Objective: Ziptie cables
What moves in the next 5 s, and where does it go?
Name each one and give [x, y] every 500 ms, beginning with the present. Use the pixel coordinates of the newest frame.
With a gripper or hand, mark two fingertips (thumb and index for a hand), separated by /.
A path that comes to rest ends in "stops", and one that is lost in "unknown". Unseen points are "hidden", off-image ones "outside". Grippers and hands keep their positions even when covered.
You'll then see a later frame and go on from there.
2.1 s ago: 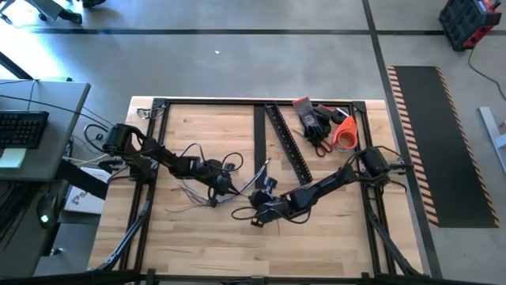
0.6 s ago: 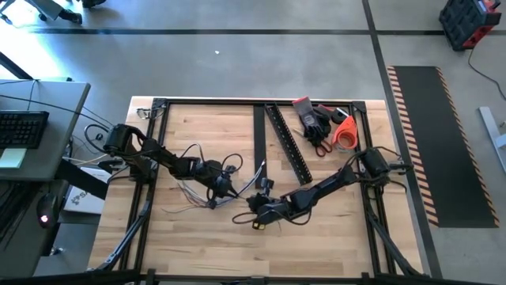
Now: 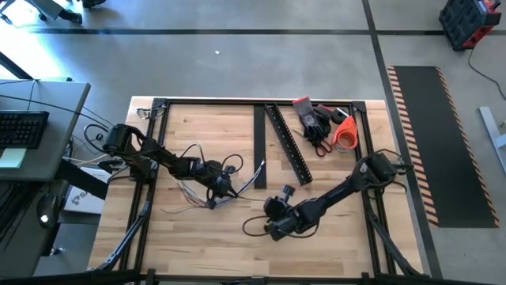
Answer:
black zip tie: [267, 203] [267, 206] [265, 209] [263, 210] [263, 209] [264, 208] [263, 209] [261, 212] [265, 206] stops
robot's right gripper: [266, 201]/[266, 201] [237, 206]/[240, 196] [237, 199]/[238, 195] [237, 199]/[238, 195] [238, 199]/[239, 196] [238, 198]/[239, 196] [245, 202]/[245, 202] [246, 202]/[246, 201] [239, 196]/[241, 191] [239, 195]/[240, 195] [239, 196]/[239, 196]

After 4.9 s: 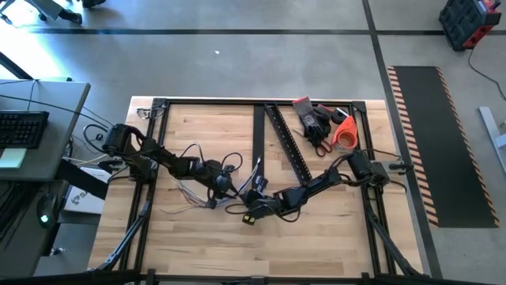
robot's right gripper: [239, 196]/[239, 196] [240, 197]/[240, 197] [247, 198]/[247, 198] [244, 196]/[245, 193] [236, 196]/[239, 190] [237, 196]/[239, 191] [239, 194]/[239, 194] [244, 196]/[244, 196] [242, 196]/[242, 195] [244, 195]/[246, 188] [253, 182]/[251, 173]

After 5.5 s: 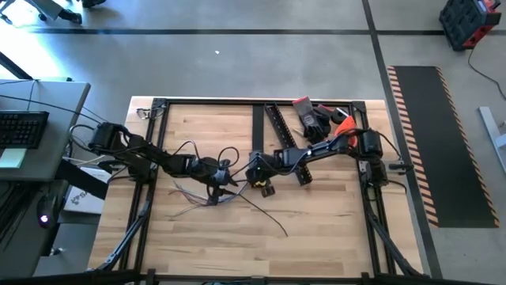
multicolored wire bundle: [219, 199] [219, 199] [219, 199] [217, 198] [216, 186] [222, 186] [224, 191] [233, 199] [240, 199] [240, 198] [244, 192]
black zip tie: [263, 212] [264, 213] [264, 213] [258, 214] [231, 213] [225, 217] [230, 222] [231, 230] [232, 231] [233, 230] [235, 222]
robot's right gripper: [252, 182]/[250, 177] [251, 179]/[248, 170] [248, 188]/[243, 179] [245, 187]/[245, 186] [243, 180]/[243, 180] [249, 185]/[249, 185] [250, 191]/[250, 191] [262, 203]/[262, 200] [285, 205]/[286, 195] [281, 199]/[279, 191] [281, 200]/[281, 199]

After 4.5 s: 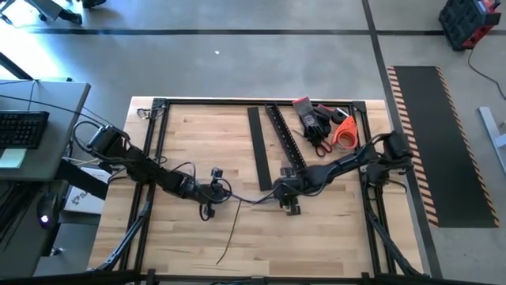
multicolored wire bundle: [240, 198] [244, 192] [253, 198] [258, 202] [261, 207] [271, 209] [278, 203] [282, 169] [283, 146] stops
black zip tie: [233, 230] [235, 222] [233, 224] [236, 226] [238, 230] [248, 232] [258, 225] [257, 185] [257, 157] [257, 147] [259, 145]
human hand: outside outside outside outside outside outside outside [235, 279]/[241, 266] [241, 248]/[248, 235] [239, 230]/[247, 217] [235, 228]/[238, 213]
robot's left gripper: [232, 194]/[232, 194] [236, 185]/[236, 185] [240, 189]/[240, 189] [247, 191]/[245, 197] [256, 194]/[254, 202] [251, 187]/[251, 190] [253, 163]/[253, 163] [266, 106]/[266, 106] [272, 87]/[272, 87] [269, 82]/[269, 82] [261, 64]/[261, 67]
robot's right gripper: [281, 199]/[279, 191] [281, 200]/[281, 199] [291, 214]/[291, 214] [295, 218]/[295, 218] [292, 224]/[292, 224] [308, 235]/[308, 235] [316, 246]/[316, 246] [301, 215]/[301, 215] [305, 179]/[305, 179] [304, 176]/[304, 176] [304, 176]/[305, 175]

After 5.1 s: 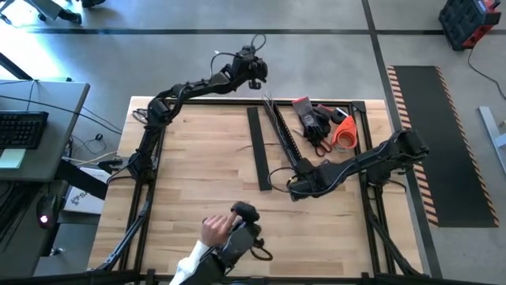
multicolored wire bundle: [282, 142] [283, 143] [284, 143] [284, 143] [284, 143] [282, 144] [276, 147] [267, 157] [255, 176] [256, 188] [265, 193]
black zip tie: [259, 145] [259, 146] [258, 148] [258, 148] [258, 148] [258, 150] [257, 161] [250, 173] [235, 184] [243, 201] [263, 216]
flat black duct cover: [259, 148] [259, 148] [259, 148] [259, 148] [259, 148] [258, 149] [250, 151] [242, 159] [231, 176] [229, 179] [229, 180]
slotted black cable duct: [287, 143] [287, 144] [287, 145] [287, 145] [287, 145] [286, 145] [281, 148] [273, 157] [262, 175] [263, 186] [270, 190]
robot's left gripper: [261, 60]/[261, 63] [261, 72]/[261, 72] [255, 130]/[255, 130] [246, 165]/[246, 165] [247, 172]/[247, 172] [249, 179]/[249, 179] [248, 183]/[248, 183] [247, 171]/[247, 171] [230, 163]/[230, 163] [225, 177]/[225, 177] [233, 186]/[233, 186]
robot's right gripper: [304, 178]/[306, 176] [299, 190]/[307, 184] [295, 189]/[298, 186] [302, 210]/[302, 210] [292, 193]/[295, 190] [288, 175]/[295, 170] [293, 175]/[293, 175] [292, 178]/[292, 178] [280, 192]/[280, 192] [287, 203]/[287, 203] [301, 212]/[301, 212]

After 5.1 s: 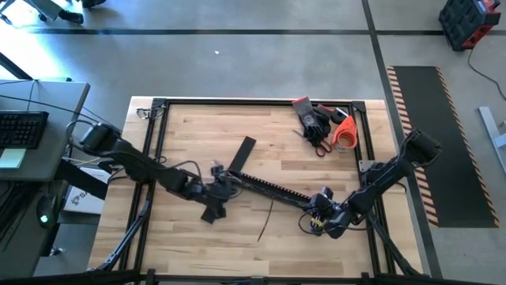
multicolored wire bundle: [267, 193] [273, 196] [271, 209] [261, 205] [247, 201] stops
black zip tie: [267, 219] [277, 223] [279, 234] [267, 229] [252, 224] [248, 227] stops
flat black duct cover: [229, 180] [235, 175] [240, 168] [242, 162] stops
slotted black cable duct: [271, 191] [279, 196] [275, 209] [265, 205] [255, 200] stops
robot's left gripper: [237, 190]/[237, 190] [232, 195]/[232, 196] [223, 167]/[223, 168] [225, 164]/[225, 165] [223, 166]/[223, 167] [215, 171]/[216, 172] [215, 171]/[215, 172] [230, 189]/[230, 190] [238, 199]/[238, 199] [249, 212]/[248, 213] [247, 212]/[247, 213]
robot's right gripper: [304, 210]/[304, 210] [313, 214]/[313, 214] [317, 225]/[317, 225] [304, 216]/[304, 216] [288, 214]/[288, 214] [288, 217]/[288, 213] [263, 185]/[263, 173] [255, 177]/[256, 165] [258, 198]/[259, 186] [251, 216]/[250, 203] [248, 212]/[248, 211]

